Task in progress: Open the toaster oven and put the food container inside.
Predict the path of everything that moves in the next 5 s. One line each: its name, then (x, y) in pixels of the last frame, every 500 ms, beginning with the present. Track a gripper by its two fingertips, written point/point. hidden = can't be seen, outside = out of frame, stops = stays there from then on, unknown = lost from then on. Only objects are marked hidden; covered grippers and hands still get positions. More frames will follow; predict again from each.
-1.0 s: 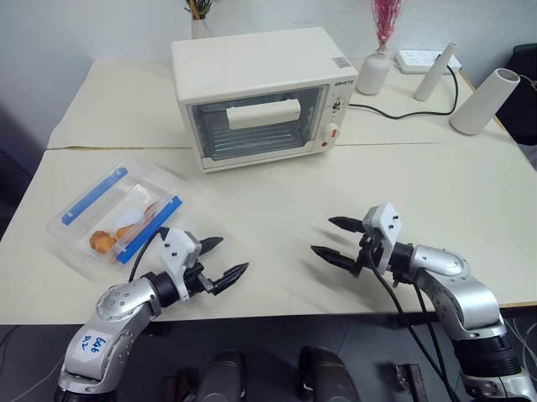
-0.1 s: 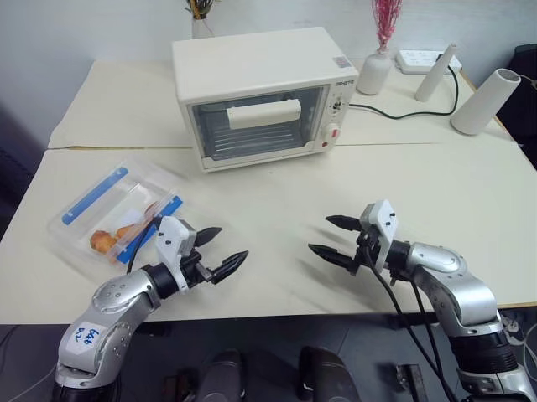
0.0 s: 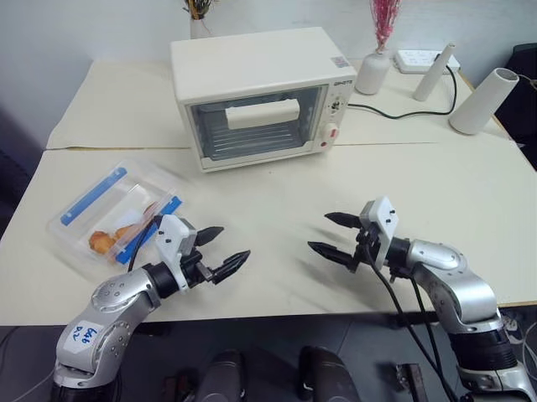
glass toaster oven door with white handle: (258, 125) (251, 125) (243, 125) (242, 130) (243, 143) (248, 154) (258, 171) (263, 183) (267, 193) stops
clear food container with blue clips: (116, 213) (107, 217) (100, 221) (96, 223) (94, 224) (98, 222) (105, 218) (111, 215) (116, 213) stops
left gripper: (224, 228)/(251, 250) (215, 193)/(238, 229) (188, 170)/(214, 204) (177, 140)/(204, 169) (175, 94)/(185, 104) (198, 137)/(202, 141) (186, 160)/(197, 165) (123, 166)/(150, 170) (35, 197)/(84, 188) (65, 236)/(90, 221) (83, 237)/(92, 231)
right gripper: (324, 215)/(307, 242) (318, 136)/(296, 158) (291, 111)/(269, 135) (275, 119)/(254, 144) (276, 139)/(254, 166) (298, 155)/(278, 183) (333, 175)/(316, 206) (334, 176)/(323, 210) (331, 176)/(327, 214) (327, 168)/(320, 207) (332, 164)/(322, 200)

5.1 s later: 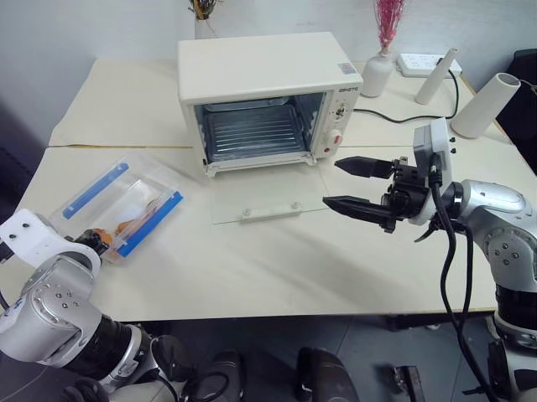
clear food container with blue clips: (117, 209) (105, 214) (201, 198) (268, 181) (270, 179) (263, 178) (264, 176) (263, 171) (256, 154) (248, 137) (244, 126)
left gripper: (86, 235)/(92, 232) (57, 240)/(62, 241) (150, 190)/(152, 193) (218, 176)/(221, 178) (225, 172)/(227, 175) (193, 104)/(203, 109) (217, 169)/(225, 174) (235, 209)/(239, 215) (212, 188)/(220, 205) (189, 168)/(200, 195) (172, 158)/(186, 199)
right gripper: (334, 163)/(322, 199) (337, 162)/(326, 198) (354, 177)/(342, 209) (382, 183)/(362, 214) (388, 186)/(367, 216) (385, 184)/(365, 217) (337, 198)/(328, 214) (301, 208)/(299, 211) (311, 213)/(309, 216) (320, 218)/(319, 221) (324, 224)/(322, 227)

